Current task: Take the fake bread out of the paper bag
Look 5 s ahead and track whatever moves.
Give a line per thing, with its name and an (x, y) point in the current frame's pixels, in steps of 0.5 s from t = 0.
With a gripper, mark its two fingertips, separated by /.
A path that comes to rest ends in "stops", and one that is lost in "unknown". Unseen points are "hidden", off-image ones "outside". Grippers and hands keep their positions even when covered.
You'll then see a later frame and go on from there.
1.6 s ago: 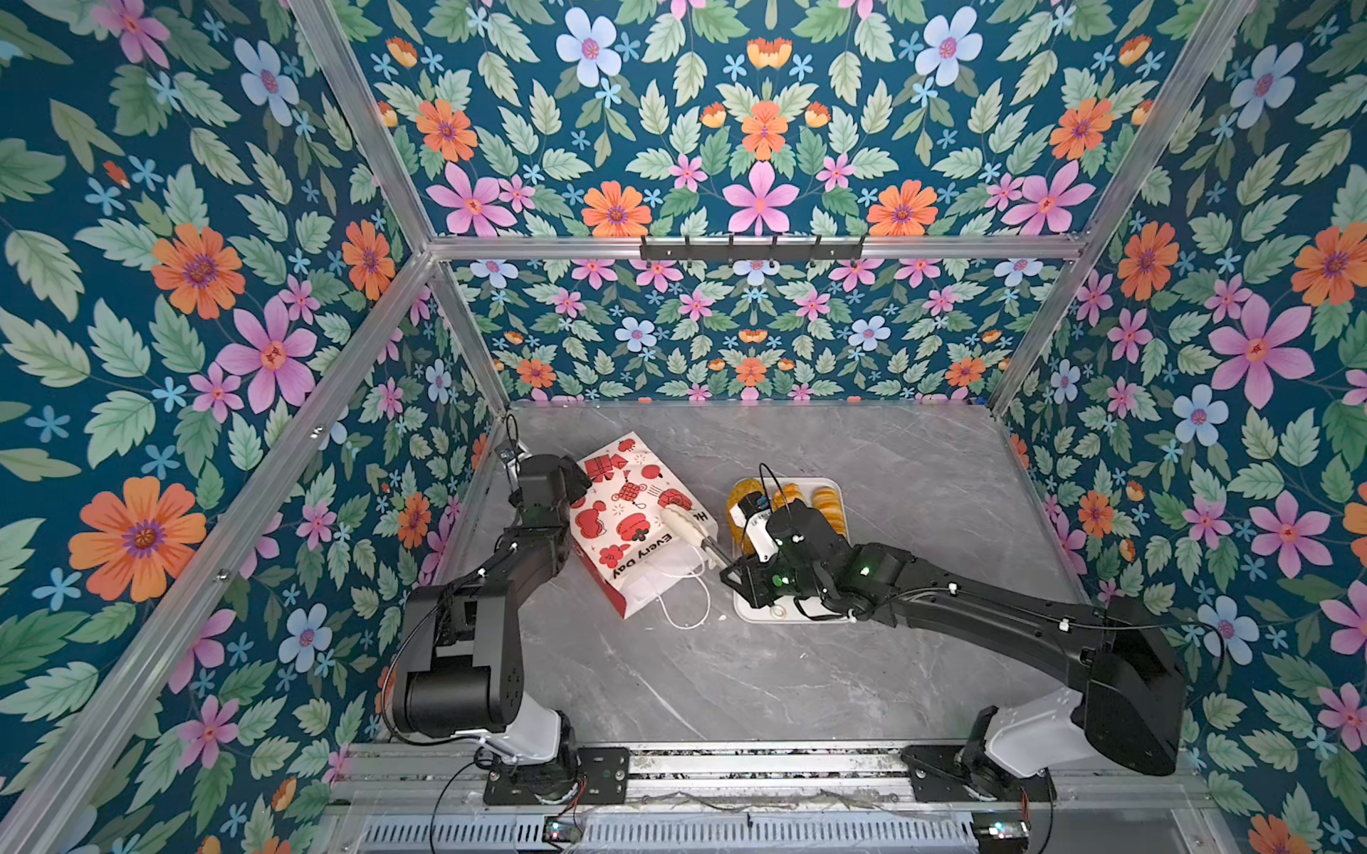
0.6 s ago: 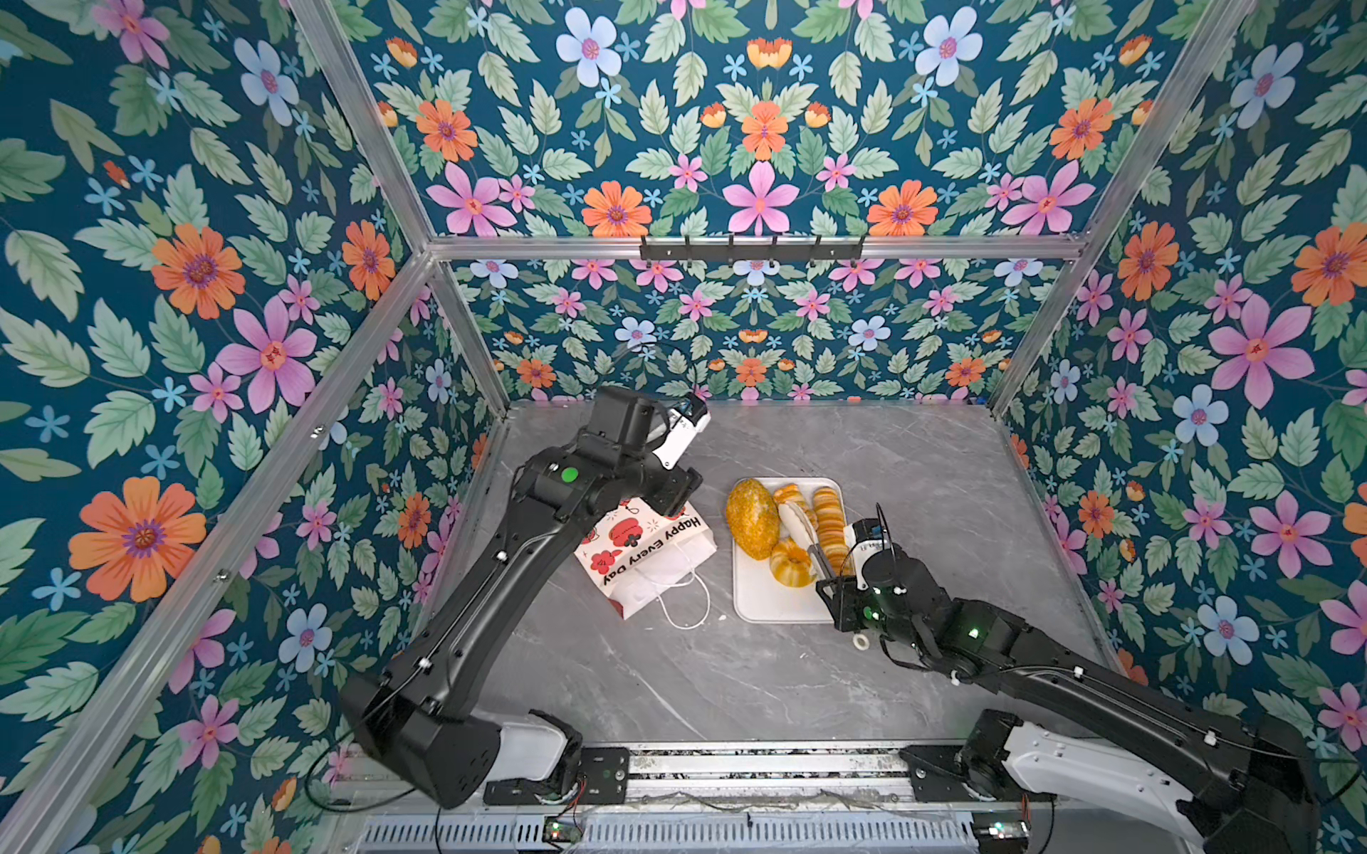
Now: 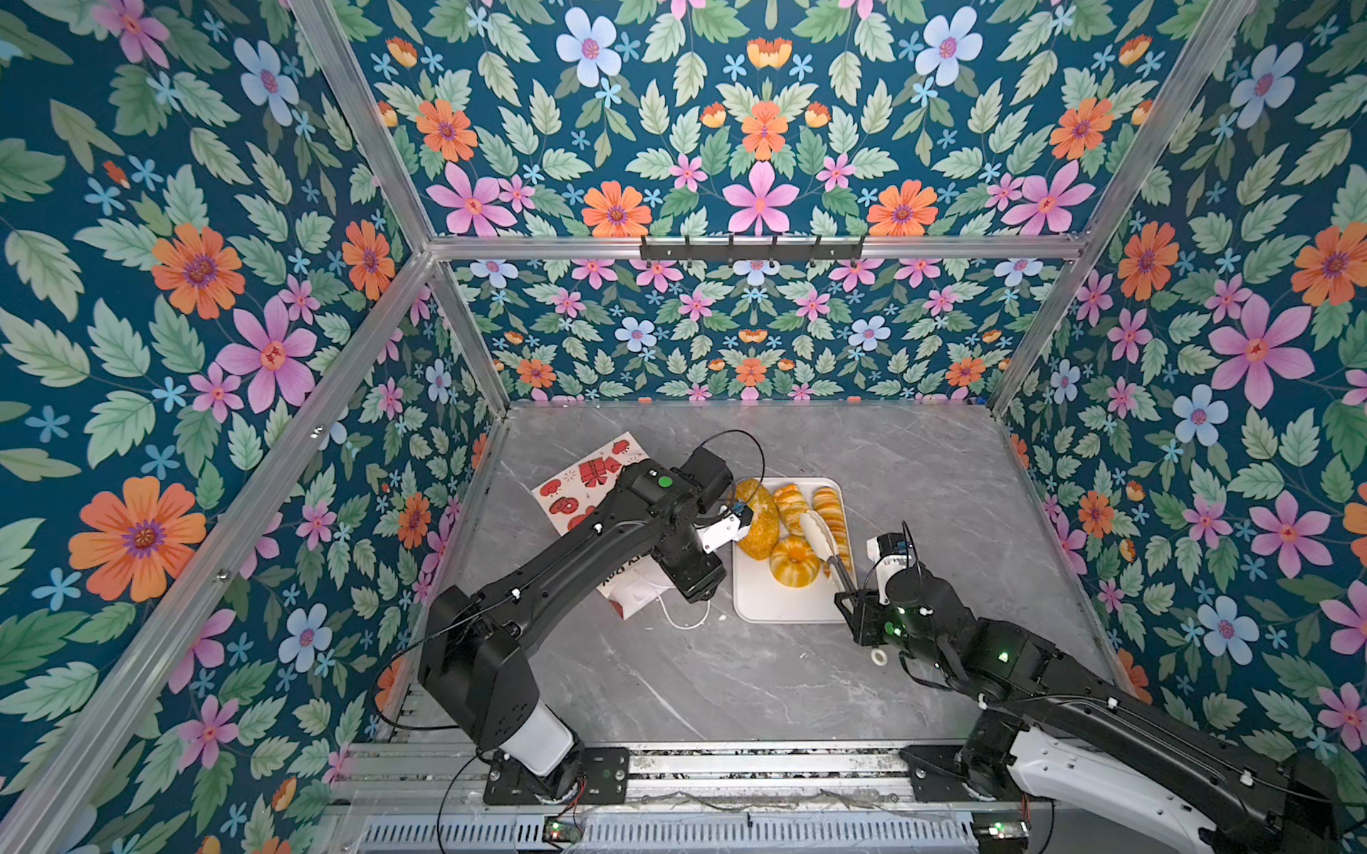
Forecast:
metal tongs with cream tips: (837, 576) (822, 592) (796, 606) (728, 612) (686, 590) (665, 570) (651, 559) (642, 551) (634, 544) (637, 547) (664, 557)
robot's left gripper: (689, 573)/(709, 598) (684, 585)/(699, 602) (692, 586)/(692, 586) (692, 571)/(692, 571) (688, 566)/(688, 566) stops
robot's right gripper: (835, 600)/(845, 600) (835, 603)/(846, 603) (798, 640)/(808, 636) (735, 644)/(744, 638) (692, 606)/(700, 602) (679, 594)/(690, 590) (668, 581)/(682, 579) (665, 580)/(680, 578) (657, 576)/(672, 576) (657, 574)/(666, 574) (678, 589)/(688, 589)

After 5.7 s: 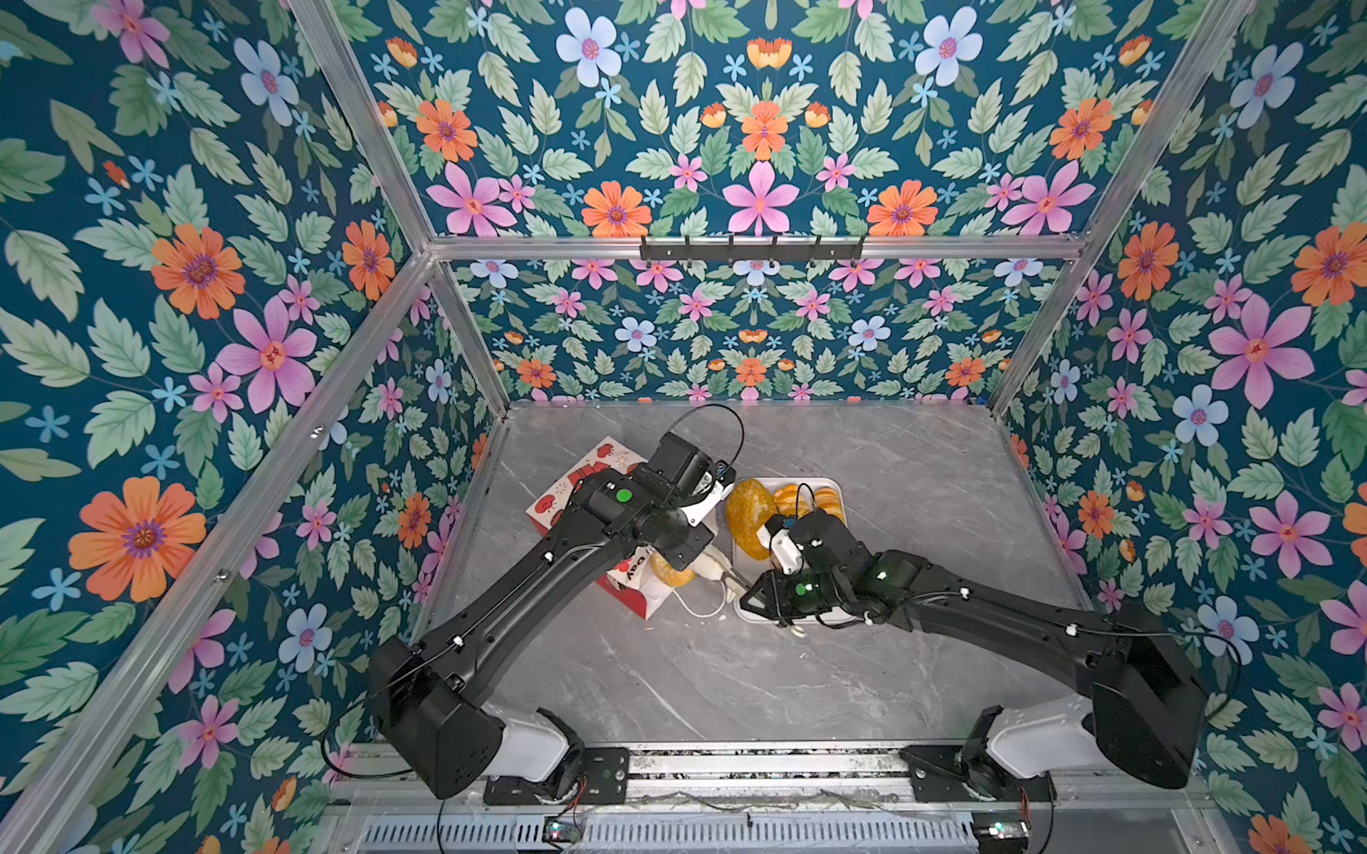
metal tongs with cream tips: (728, 581) (748, 590) (754, 596) (746, 594) (739, 595) (736, 595) (753, 593) (787, 598) (824, 599) (874, 581) (925, 564)
ring-shaped fake bread: (673, 564) (692, 570) (703, 574) (703, 574) (695, 579) (683, 583) (699, 581) (736, 582) (767, 583) stops
robot's right gripper: (741, 603)/(751, 603) (773, 623)/(783, 622) (761, 616)/(779, 613) (756, 618)/(775, 615) (746, 617)/(762, 614) (745, 623)/(754, 621) (764, 610)/(773, 608) (816, 629)/(827, 626) (822, 629)/(838, 624) (831, 611)/(848, 607) (914, 579)/(932, 585)

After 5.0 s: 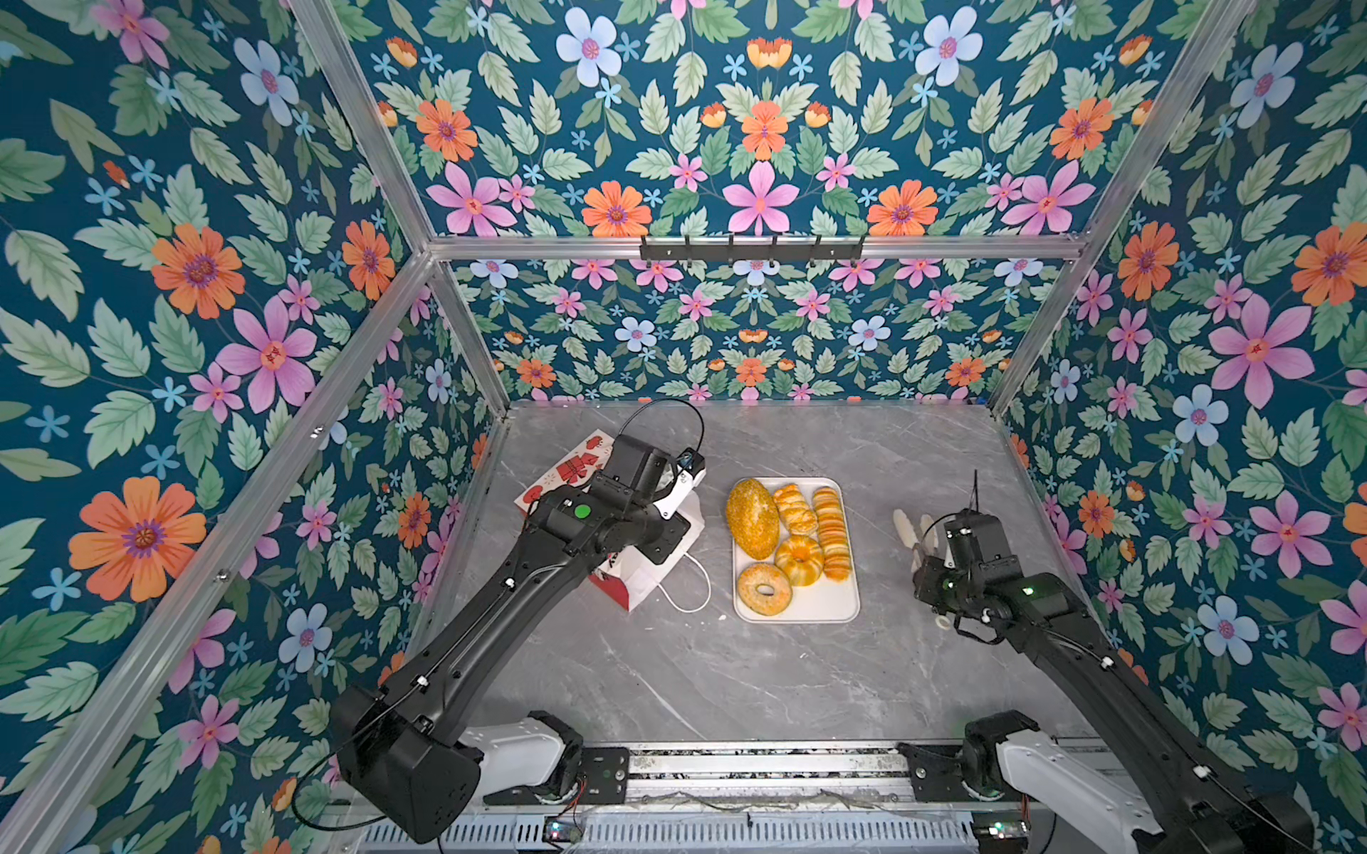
red and white paper bag: (609, 519) (611, 521) (617, 525) (653, 505) (688, 485) (643, 475) (621, 474) stops
robot's left gripper: (674, 525)/(674, 525) (671, 525)/(671, 525) (668, 504)/(668, 504) (687, 441)/(687, 441) (683, 426)/(683, 426) (634, 423)/(634, 423) (580, 423)/(631, 418) (525, 401)/(593, 393) (429, 541)/(496, 508) (501, 572)/(555, 547) (527, 530)/(580, 517)
robot's right gripper: (914, 579)/(932, 585) (926, 568)/(942, 578) (917, 565)/(949, 588) (930, 559)/(963, 583) (924, 564)/(957, 588) (920, 562)/(951, 586) (917, 562)/(949, 586) (919, 558)/(950, 582) (940, 552)/(973, 574) (944, 557)/(977, 579) (949, 550)/(988, 570)

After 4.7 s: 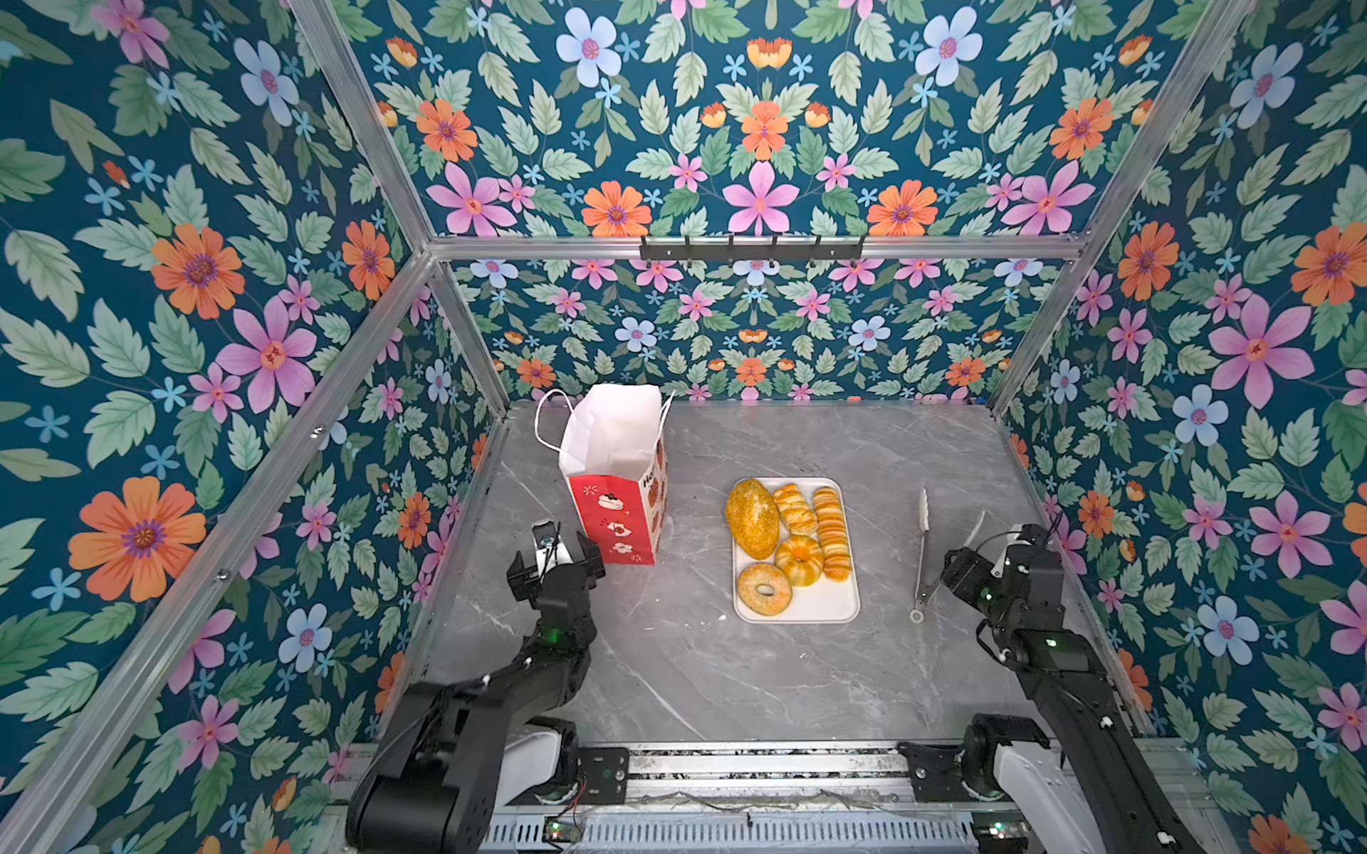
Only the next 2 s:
robot's left gripper: (517, 554)/(571, 536) (525, 532)/(578, 519) stops
robot's right gripper: (947, 554)/(983, 577) (951, 553)/(991, 574) (946, 546)/(987, 563) (931, 531)/(973, 541) (915, 522)/(967, 530)

